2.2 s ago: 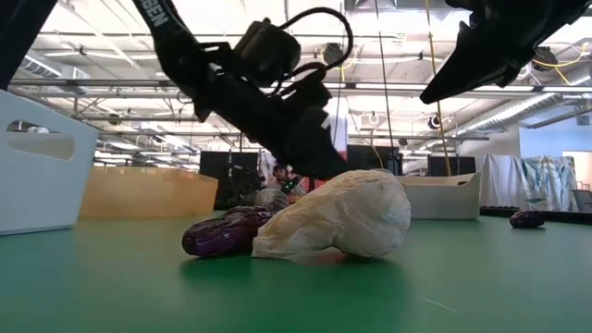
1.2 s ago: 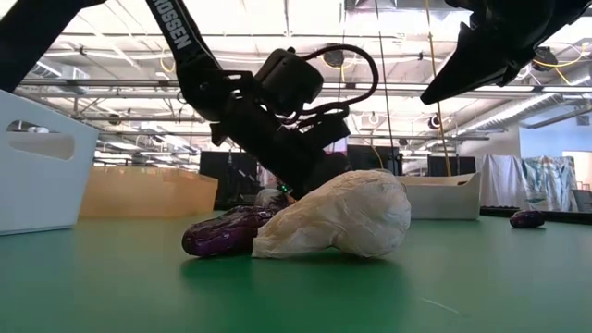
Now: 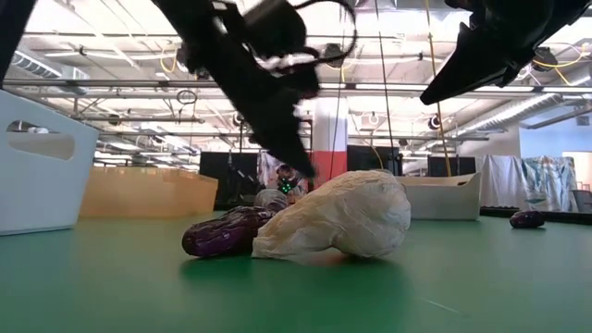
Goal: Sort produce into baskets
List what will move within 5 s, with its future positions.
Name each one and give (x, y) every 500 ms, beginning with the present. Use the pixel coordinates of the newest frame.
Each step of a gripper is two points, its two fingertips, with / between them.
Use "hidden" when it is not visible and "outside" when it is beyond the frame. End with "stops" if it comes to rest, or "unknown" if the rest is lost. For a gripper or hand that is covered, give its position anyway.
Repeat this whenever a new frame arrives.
large white cabbage: (340, 216) (340, 216) (340, 216) (340, 216) (340, 216) (340, 216) (340, 216) (340, 216) (342, 216) (344, 216) (332, 197)
robot's left gripper: (312, 177)/(315, 177) (196, 131)/(196, 136) (158, 151)/(155, 158) (157, 151)/(152, 162) (207, 133)/(199, 122) outside (389, 88)/(378, 37) (380, 147)/(363, 125) (388, 200)/(382, 199) (382, 218)/(370, 226) (381, 219)/(374, 223)
robot's right gripper: (423, 103)/(423, 103) (423, 103)/(423, 103) (421, 102)/(421, 102) (421, 102)/(421, 102) (421, 102)/(421, 102) (416, 97)/(416, 97) stops

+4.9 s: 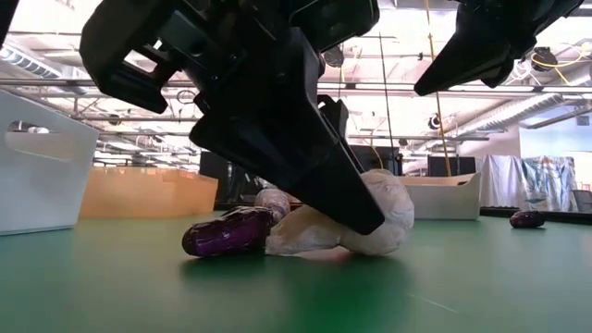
large white cabbage: (347, 216) (271, 123) (213, 107) (169, 142) (142, 163) hidden hidden hidden hidden hidden hidden
robot's left gripper: (381, 219)/(373, 224) (328, 112)/(315, 107) (218, 103)/(212, 105) (150, 150)/(154, 156) (141, 151)/(150, 159) (185, 152)/(193, 142) (287, 61)/(272, 9) outside outside outside outside
robot's right gripper: (417, 94)/(417, 94) (417, 94)/(417, 94) (417, 94)/(417, 94) (417, 94)/(417, 94) (416, 94)/(416, 94) (415, 93)/(415, 93) (441, 92)/(441, 92) outside outside outside outside

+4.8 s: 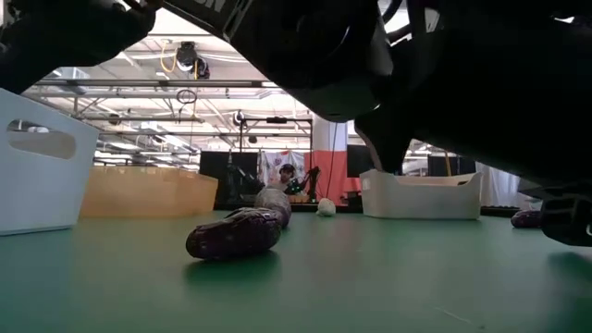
pale green vegetable: hidden hidden hidden (430, 64) (295, 82) (202, 122) (153, 158) hidden hidden hidden hidden
robot's left gripper: outside outside outside (398, 60)/(398, 60) (272, 74)/(272, 74) (181, 110)/(181, 110) (128, 152)/(128, 152) (128, 156)/(125, 160) (209, 138)/(210, 138) (289, 155)/(292, 157) (321, 178)/(324, 182)
robot's right gripper: outside outside outside outside (481, 33)/(481, 33) (397, 88)/(397, 88) (356, 112)/(356, 112) (348, 112)/(348, 112) (358, 123)/(358, 123) (370, 139)/(370, 139) (377, 145)/(377, 145)

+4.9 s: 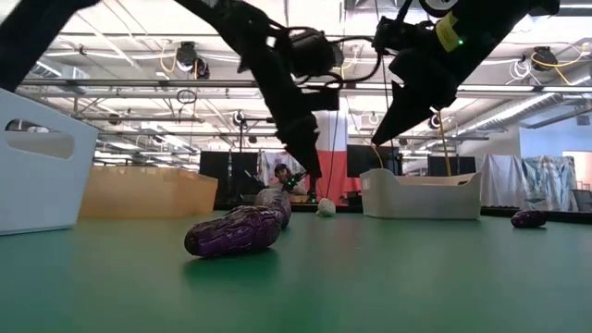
small white garlic bulb: (326, 208) (326, 208) (326, 208) (326, 208) (329, 207) (332, 207) (334, 207) stops
robot's left gripper: (314, 172)/(317, 178) (324, 197)/(331, 205) (321, 197)/(326, 206) (322, 199)/(324, 205) (323, 202)/(323, 203) (335, 185)/(336, 185) (292, 149)/(293, 154) (228, 126)/(232, 128) (218, 102)/(222, 101) (206, 127)/(213, 128) (205, 130)/(212, 131)
robot's right gripper: (375, 144)/(375, 144) (391, 155)/(391, 155) (391, 163)/(391, 163) (388, 161)/(388, 161) (388, 161)/(388, 161) (406, 165)/(406, 165) (398, 155)/(398, 155) (340, 127)/(342, 127) (322, 177)/(335, 174) (321, 198)/(337, 196) (333, 209)/(342, 207)

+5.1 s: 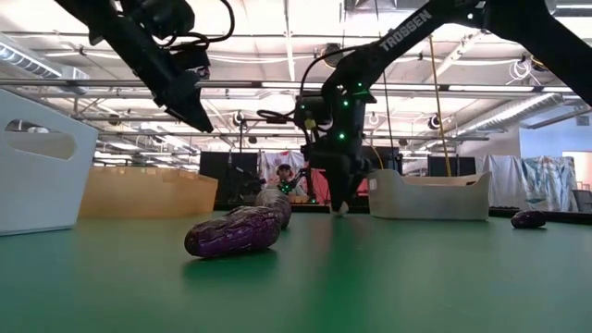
small white garlic bulb: (339, 208) (325, 172) (279, 67) (257, 46) (256, 44) (253, 42) (251, 40) (225, 73) (192, 115) (161, 152) hidden
robot's left gripper: (205, 130)/(212, 131) (233, 108)/(236, 97) (244, 58)/(232, 49) (253, 49)/(242, 58) (261, 28)/(254, 43) (261, 31)/(254, 46) (260, 35)/(256, 44) (255, 70)/(255, 78) (217, 116)/(219, 124) (161, 151)/(163, 155) (146, 180)/(149, 182)
robot's right gripper: (336, 209)/(343, 207) (323, 173)/(324, 174) (276, 64)/(274, 71) (257, 43)/(256, 50) (256, 41)/(255, 49) (251, 36)/(250, 44) (251, 29)/(248, 46) (283, 88)/(284, 97) (322, 130)/(325, 132) (324, 125)/(326, 128) (368, 106)/(365, 105)

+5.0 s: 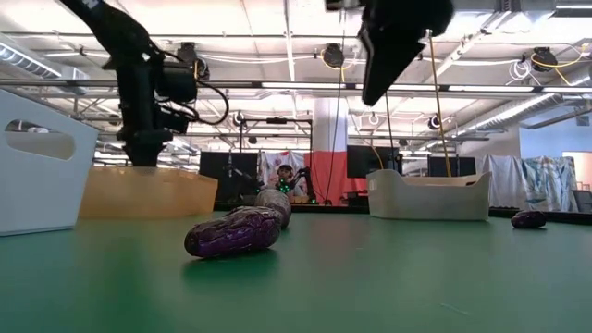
long purple eggplant: (272, 209) (272, 209) (272, 209) (272, 209) (272, 209) (271, 209) (267, 198) (256, 141) (193, 89) (51, 43) hidden
robot's left gripper: (146, 180)/(149, 182) (147, 180)/(154, 184) (161, 165)/(169, 167) (241, 116)/(237, 105) (292, 172)/(266, 185) (296, 204)/(265, 218) (293, 219)/(263, 232) (302, 187)/(286, 193) (265, 63)/(255, 56) (125, 24)/(102, 4) (31, 93)/outside
robot's right gripper: (368, 106)/(365, 105) (399, 80)/(395, 76) (478, 114)/(474, 110) (467, 64)/(461, 77) outside/(451, 31) (462, 1)/(452, 32) (457, 1)/(448, 31) (457, 1)/(448, 31) (456, 1)/(447, 31) (418, 1)/(414, 29) (394, 8)/(394, 34)

